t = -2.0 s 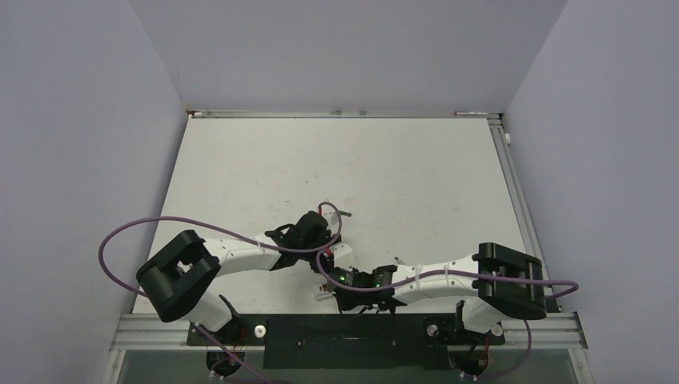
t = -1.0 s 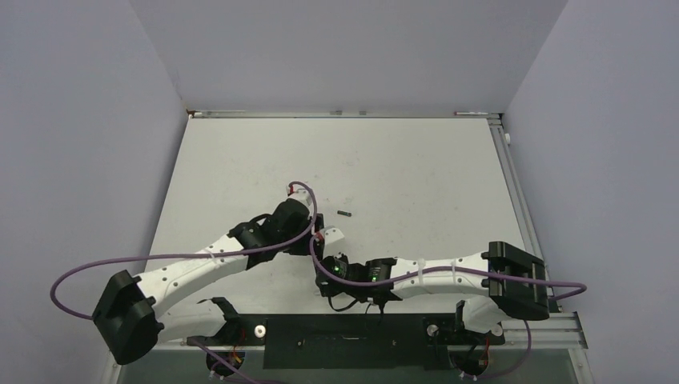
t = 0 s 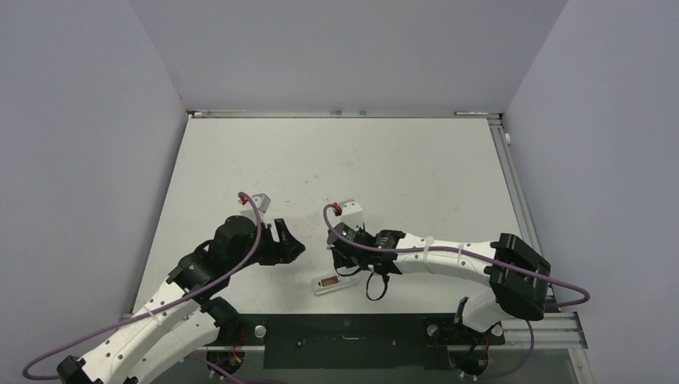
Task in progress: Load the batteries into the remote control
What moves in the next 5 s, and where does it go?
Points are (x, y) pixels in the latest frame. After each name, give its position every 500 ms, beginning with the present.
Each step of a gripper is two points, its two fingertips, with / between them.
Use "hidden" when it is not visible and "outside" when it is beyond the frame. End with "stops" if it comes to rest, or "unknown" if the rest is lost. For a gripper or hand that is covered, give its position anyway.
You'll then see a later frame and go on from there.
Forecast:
robot's left gripper: (284, 246)/(303, 246) (286, 251)/(305, 252) (287, 249)/(307, 254) (286, 249)/(307, 255) (288, 252)/(308, 259) (289, 253)/(309, 260) (289, 253)/(309, 260) (289, 252)/(309, 260) (286, 250)/(307, 257) stops
robot's right gripper: (337, 255)/(350, 252) (327, 251)/(343, 250) (326, 243)/(342, 248) (327, 243)/(341, 250) (327, 242)/(339, 249) (329, 243)/(340, 250) (332, 240)/(341, 245) (332, 240)/(337, 242) (332, 238)/(336, 238) (339, 242)/(342, 240) (330, 252)/(334, 248)

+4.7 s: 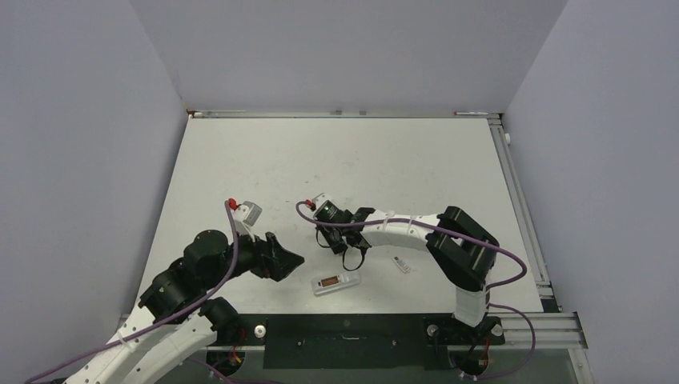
robot's left gripper: (283, 249)/(303, 257) (281, 248)/(301, 258) (281, 249)/(301, 258) (280, 249)/(301, 258) (280, 248)/(301, 258) (280, 249)/(301, 258) (280, 248)/(301, 257) (277, 248)/(299, 254) (277, 261)/(300, 258) (285, 278)/(308, 271) (293, 281)/(315, 273)
robot's right gripper: (334, 247)/(338, 244) (328, 255)/(334, 248) (331, 250)/(338, 241) (334, 258)/(341, 250) (335, 260)/(341, 253) (336, 259)/(340, 256) (336, 259)/(339, 256) (337, 258)/(340, 255) (344, 257)/(345, 253) (347, 268)/(347, 264) (349, 273)/(348, 269)

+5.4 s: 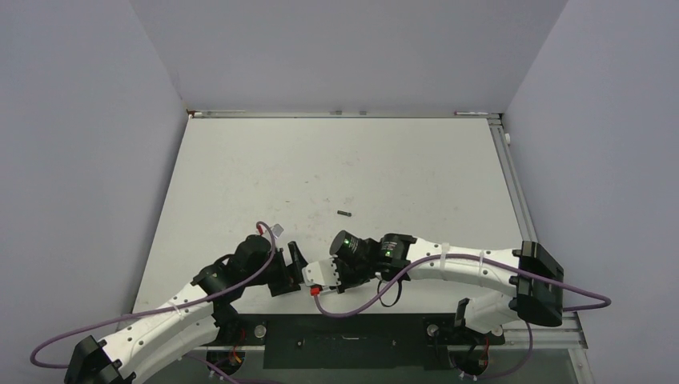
robot's right gripper: (345, 275)/(344, 271) (345, 279)/(343, 275) (342, 279)/(341, 275) (340, 279)/(338, 276) (340, 281)/(338, 278) (338, 281)/(336, 278) (338, 281)/(336, 277) (338, 282)/(336, 279) (339, 283)/(336, 279) (339, 283)/(336, 277) (335, 274)/(331, 267)

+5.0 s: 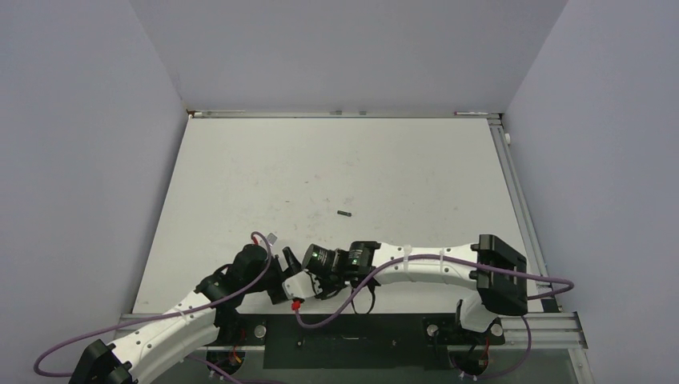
robot's left gripper: (300, 292)/(317, 280) (303, 293)/(319, 280) (308, 292)/(324, 279) (312, 289)/(329, 276) (316, 282)/(334, 271) (317, 271)/(336, 261) (300, 261)/(321, 251) (287, 257)/(307, 245) (284, 265)/(304, 253) stops
robot's right gripper: (334, 272)/(330, 264) (335, 242)/(337, 231) (333, 247)/(348, 219) (339, 249)/(355, 223) (345, 259)/(365, 233) (349, 263)/(371, 238) (346, 267)/(366, 242) (337, 273)/(351, 245) (332, 275)/(344, 247) stops

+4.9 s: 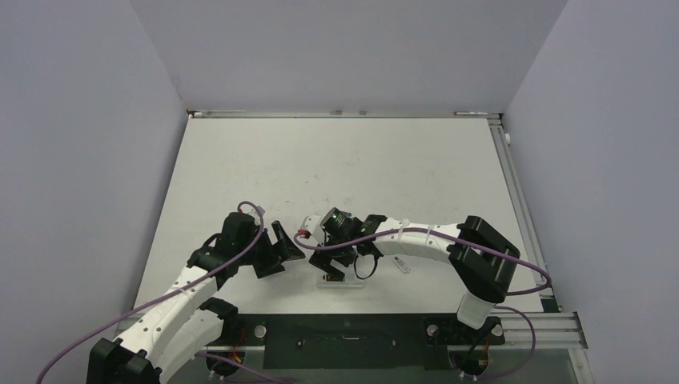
robot's left gripper: (284, 267)/(303, 254) (284, 267)/(303, 255) (284, 271)/(303, 258) (286, 270)/(305, 257) (296, 271)/(313, 260) (308, 276)/(321, 269) (312, 280)/(322, 275) stops
robot's right gripper: (331, 274)/(342, 246) (331, 276)/(341, 248) (331, 274)/(343, 246) (330, 262)/(347, 235) (337, 240)/(365, 224) (345, 250)/(367, 243) (341, 263)/(353, 260) (337, 269)/(346, 268) (339, 275)/(345, 275) stops

